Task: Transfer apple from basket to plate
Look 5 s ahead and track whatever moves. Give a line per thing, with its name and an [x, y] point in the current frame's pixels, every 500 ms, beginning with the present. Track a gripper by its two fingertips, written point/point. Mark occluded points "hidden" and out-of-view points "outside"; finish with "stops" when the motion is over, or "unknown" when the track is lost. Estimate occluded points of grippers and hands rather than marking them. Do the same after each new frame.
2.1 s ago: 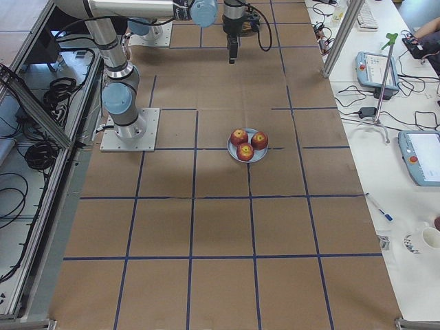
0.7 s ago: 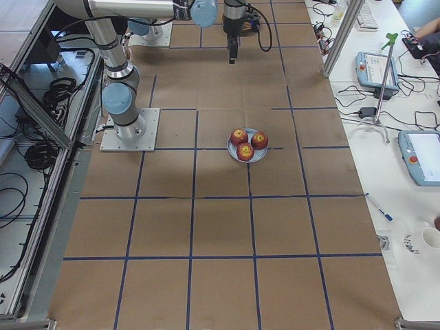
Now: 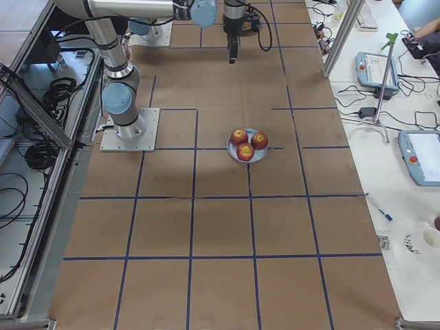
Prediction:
robot's left gripper: outside outside outside/[240, 0] [245, 2]/[238, 8] [243, 7]/[237, 13] [242, 14]/[236, 20] [241, 19]/[237, 25] [242, 22]/[239, 26] [248, 19]/[246, 23] [249, 37]/[248, 43] [250, 61]/[250, 67]

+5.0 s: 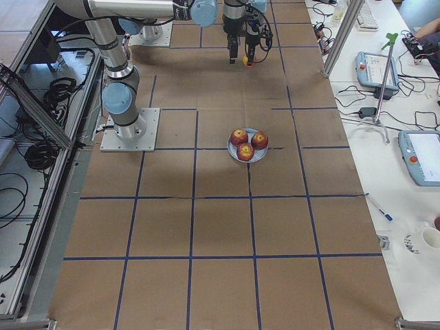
red-yellow apple: [249, 60] [248, 64] [247, 68] stops
robot's left gripper: [250, 60]/[250, 67] [248, 69]/[247, 75] [246, 70]/[245, 76] [248, 64]/[247, 74] [251, 35]/[250, 45] outside outside outside outside outside outside
robot's right gripper: [230, 50]/[232, 64] [231, 51]/[232, 64] [231, 50]/[233, 63] [232, 50]/[233, 63] [234, 52]/[236, 65] [239, 52]/[241, 65] [249, 39]/[250, 52] [253, 38]/[253, 50] [251, 52]/[252, 63] [249, 63]/[250, 74] [248, 67]/[249, 77]

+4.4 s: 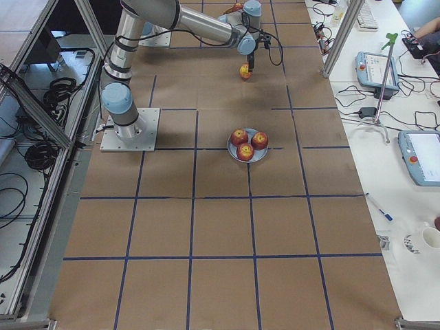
red-yellow apple: [246, 72] [246, 72] [246, 72] [249, 67] [252, 66] [251, 89] [249, 113] [248, 134] stops
robot's right gripper: [249, 62]/[250, 73] [248, 67]/[249, 77] [247, 69]/[248, 77] [251, 62]/[252, 69] [255, 62]/[256, 70] [254, 92]/[257, 101] [249, 122]/[253, 132] [248, 130]/[251, 140] [247, 131]/[251, 141] [246, 127]/[252, 142] [253, 109]/[260, 125]

